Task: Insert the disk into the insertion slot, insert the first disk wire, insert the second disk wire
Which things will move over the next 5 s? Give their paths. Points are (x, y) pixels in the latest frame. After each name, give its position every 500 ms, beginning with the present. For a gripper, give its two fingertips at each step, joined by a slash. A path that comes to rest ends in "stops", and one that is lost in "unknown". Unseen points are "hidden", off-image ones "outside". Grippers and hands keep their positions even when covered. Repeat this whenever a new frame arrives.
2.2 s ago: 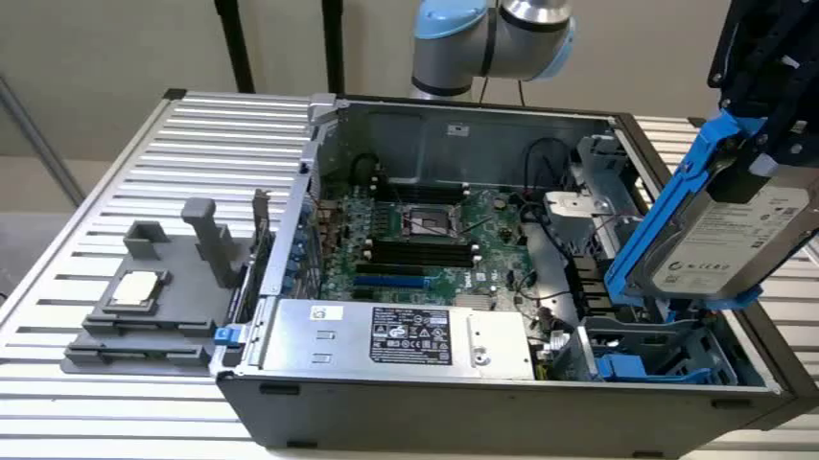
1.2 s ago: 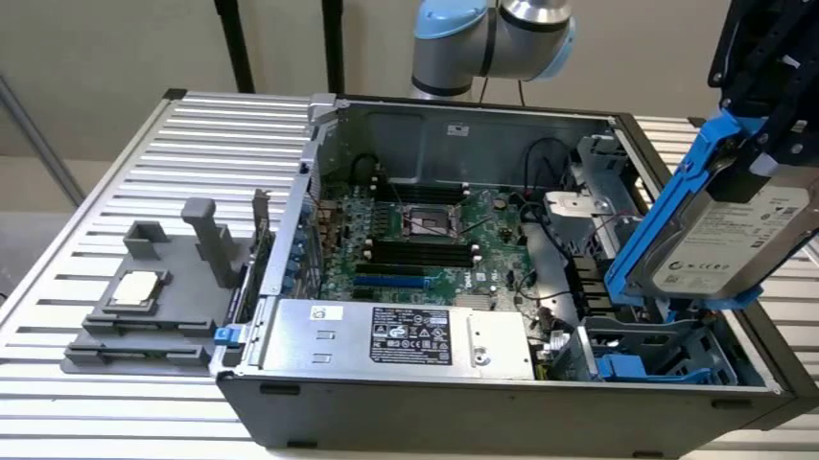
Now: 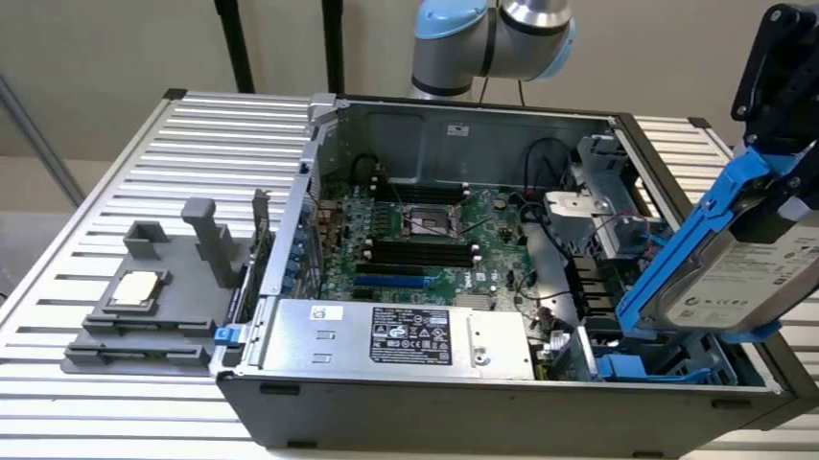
hard disk in blue caddy: (752, 252) (746, 263) (738, 272) (724, 266) (712, 258) (703, 249) (703, 244) (712, 233) (722, 224) (714, 232) (704, 227)
gripper: (732, 201)/(753, 228) (726, 214)/(746, 242) (717, 225)/(737, 252) (705, 228)/(723, 255) (692, 215)/(708, 240) (684, 206)/(700, 230) (680, 209)/(695, 233) (694, 190)/(710, 213) (701, 180)/(718, 203) (694, 189)/(711, 213) (687, 190)/(703, 212)

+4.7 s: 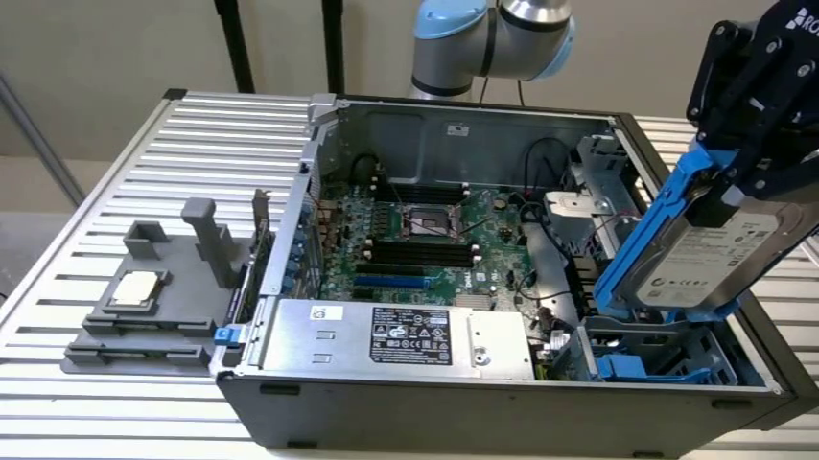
hard disk in blue caddy: (710, 235) (700, 222) (696, 217) (700, 225) (705, 233) (710, 241) (710, 245) (706, 245) (719, 233) (727, 238) (731, 253)
gripper: (691, 193)/(708, 216) (683, 184)/(698, 206) (675, 174)/(690, 195) (679, 178)/(695, 200) (689, 192)/(706, 215) (693, 200)/(710, 224) (688, 207)/(705, 231) (687, 206)/(703, 230) (701, 185)/(718, 210) (705, 194)/(724, 220) (709, 208)/(727, 234)

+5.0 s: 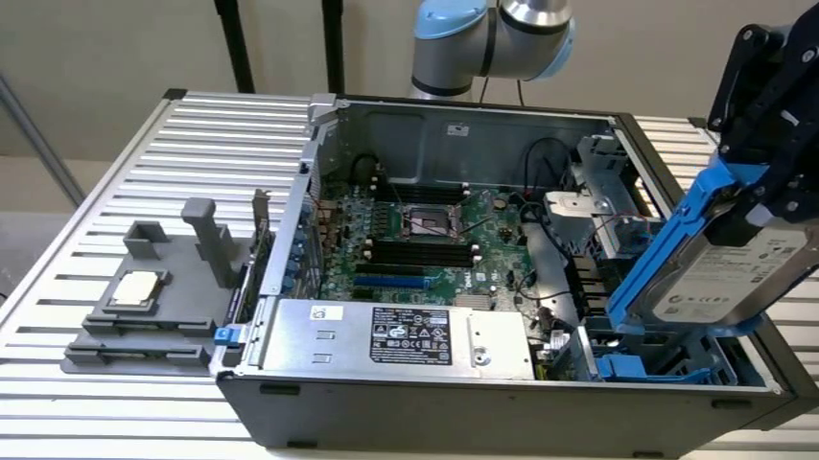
hard disk in blue caddy: (731, 253) (723, 261) (715, 261) (705, 250) (704, 251) (705, 255) (709, 262) (708, 266) (712, 273) (714, 278) (715, 281)
gripper: (709, 208)/(727, 234) (703, 219)/(720, 245) (695, 222)/(711, 248) (685, 210)/(701, 234) (683, 206)/(699, 230) (687, 216)/(703, 241) (690, 221)/(706, 247) (690, 225)/(705, 251) (694, 232)/(710, 259) (697, 240)/(713, 268) (697, 242)/(712, 269)

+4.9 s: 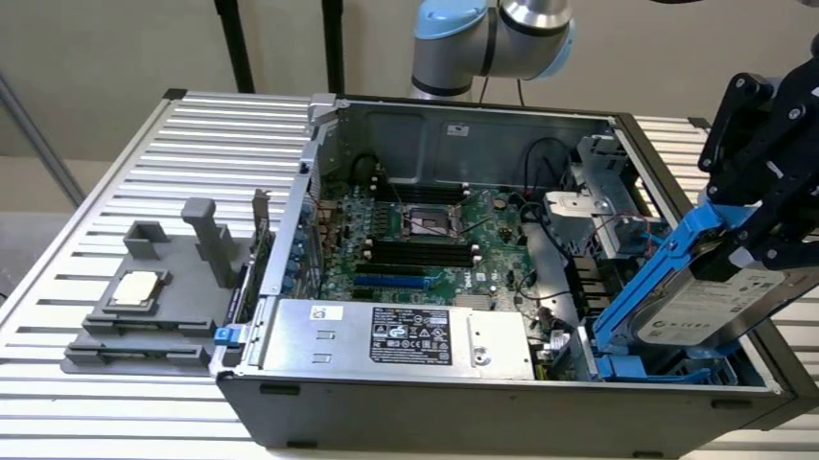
hard disk in blue caddy: (715, 281) (712, 283) (710, 284) (708, 285) (707, 285) (707, 286) (705, 285) (704, 284) (702, 285) (698, 287) (694, 291)
gripper: (697, 241)/(713, 269) (695, 244)/(710, 271) (691, 246)/(707, 273) (690, 246)/(706, 274) (689, 248)/(705, 275) (688, 249)/(704, 276) (688, 247)/(703, 274) (687, 247)/(702, 274) (684, 249)/(699, 276) (681, 252)/(696, 280) (676, 256)/(691, 283)

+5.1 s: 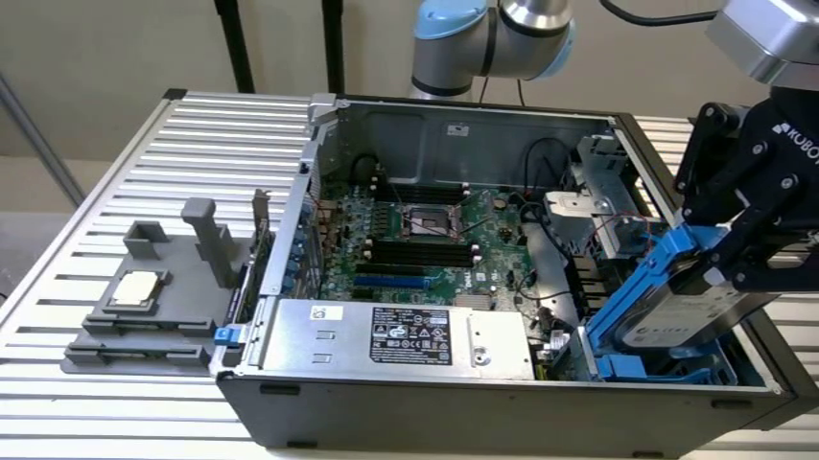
hard disk in blue caddy: (694, 291) (677, 306) (660, 321) (644, 335) (627, 350) stops
gripper: (676, 256)/(691, 284) (672, 259)/(687, 286) (668, 260)/(684, 287) (666, 260)/(682, 286) (664, 256)/(684, 289) (664, 256)/(683, 289) (664, 256)/(683, 289) (664, 256)/(683, 289) (664, 256)/(684, 289) (687, 259)/(707, 291) (695, 266)/(716, 298)

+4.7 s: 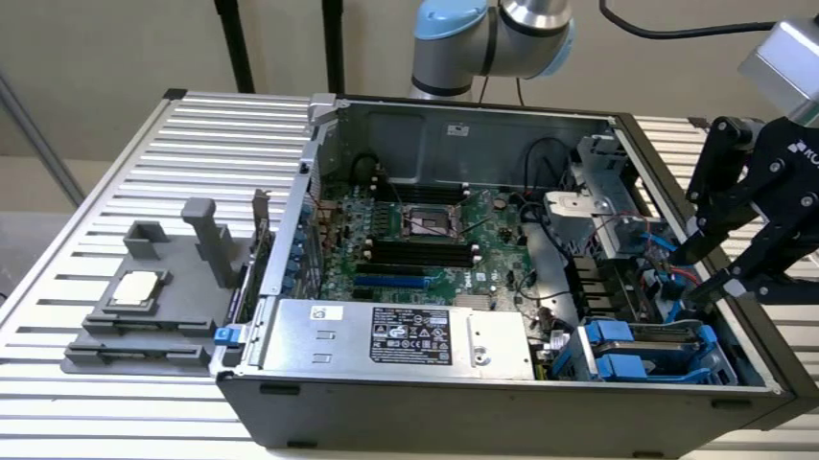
gripper: (691, 261)/(712, 294) (700, 268)/(721, 300) (713, 274)/(734, 305) (709, 277)/(729, 307) (699, 278)/(719, 308) (691, 280)/(709, 309) (681, 278)/(700, 308) (666, 274)/(688, 309) (670, 283)/(693, 321) (679, 296)/(703, 334) (688, 293)/(711, 332)

